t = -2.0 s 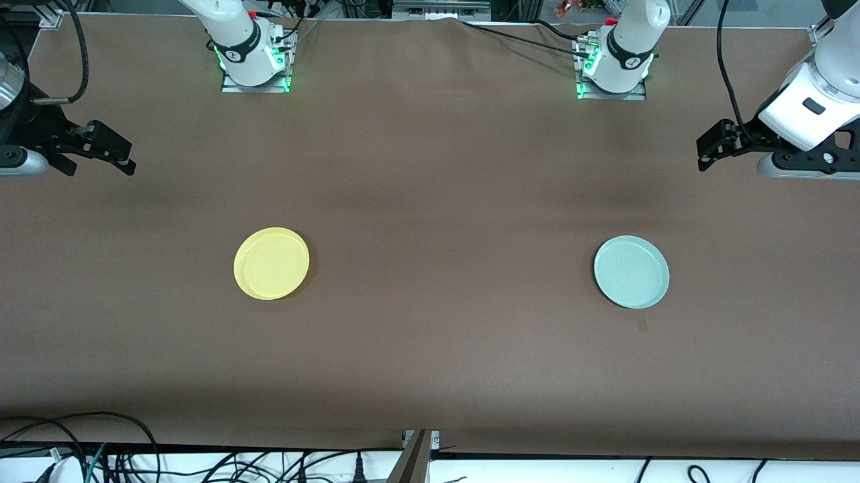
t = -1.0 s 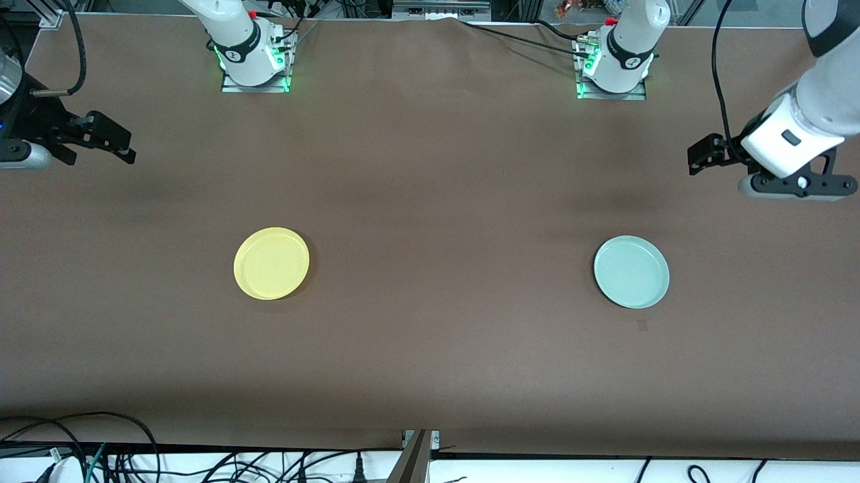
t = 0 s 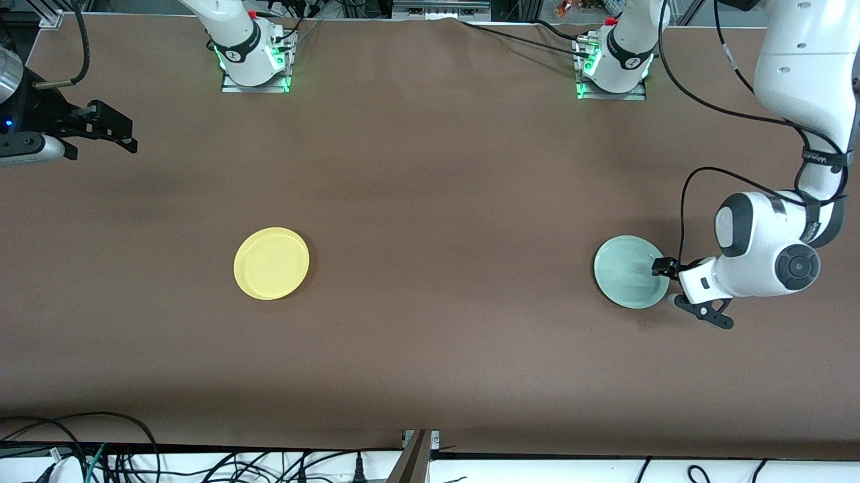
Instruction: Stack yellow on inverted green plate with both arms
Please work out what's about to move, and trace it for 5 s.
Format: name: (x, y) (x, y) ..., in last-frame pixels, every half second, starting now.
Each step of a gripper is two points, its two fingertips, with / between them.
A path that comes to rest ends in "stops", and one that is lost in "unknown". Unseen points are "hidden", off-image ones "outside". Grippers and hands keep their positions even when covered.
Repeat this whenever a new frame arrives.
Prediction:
green plate: (632, 271) (632, 271) (631, 270) (621, 266) (581, 258) (540, 249) (502, 231) (486, 214) (466, 207) (450, 209) (450, 211)
robot's left gripper: (655, 272)/(688, 288) (655, 275)/(683, 296) (664, 286)/(670, 290) (656, 290)/(657, 291) (597, 270)/(598, 271) (554, 257)/(555, 257) (512, 229)/(513, 229) (494, 205)/(495, 205) (451, 192)/(470, 195) (422, 207)/(457, 211) (412, 227)/(447, 227)
robot's right gripper: (78, 155)/(133, 149) (78, 156)/(133, 149) (81, 157)/(136, 150) (86, 159)/(140, 153) (102, 176)/(152, 170) (173, 252)/(213, 247) (208, 273)/(239, 269) (219, 272)/(238, 270) (224, 271)/(239, 270) (230, 273)/(230, 273) (215, 278)/(216, 278)

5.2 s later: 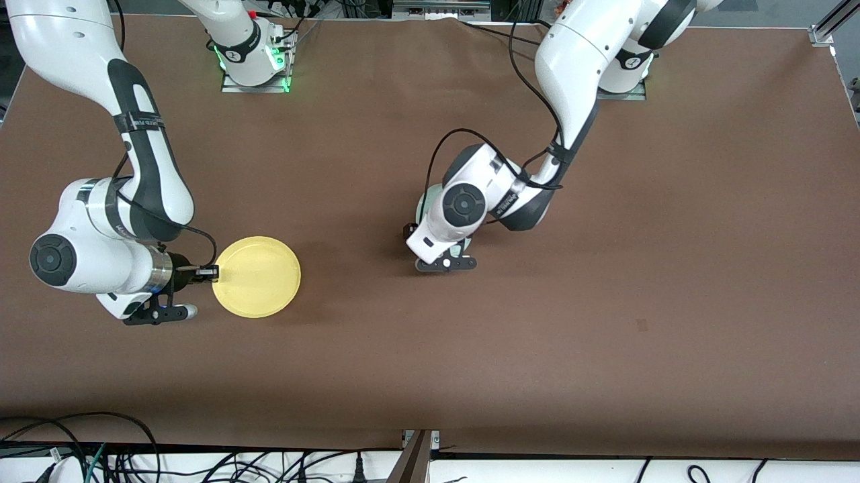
yellow plate: (257, 276) (248, 276) (242, 276) (253, 276) (323, 263) (412, 227) (449, 195) (452, 189) (451, 195) stops
robot's left gripper: (414, 235)/(450, 234) (418, 251)/(453, 251) (421, 241)/(454, 245) (457, 239)/(496, 244) (582, 238)/(631, 239) (679, 178)/(736, 185) (709, 175)/(766, 180) (694, 164)/(749, 168) stops
robot's right gripper: (213, 278)/(214, 278) (205, 280)/(206, 280) (197, 281)/(198, 280) (202, 281)/(203, 280) (274, 265)/(275, 265) (381, 223)/(381, 223) (421, 182)/(421, 182) (418, 179)/(419, 180) (417, 189)/(417, 189) (406, 198)/(420, 200) (312, 211)/(351, 221)

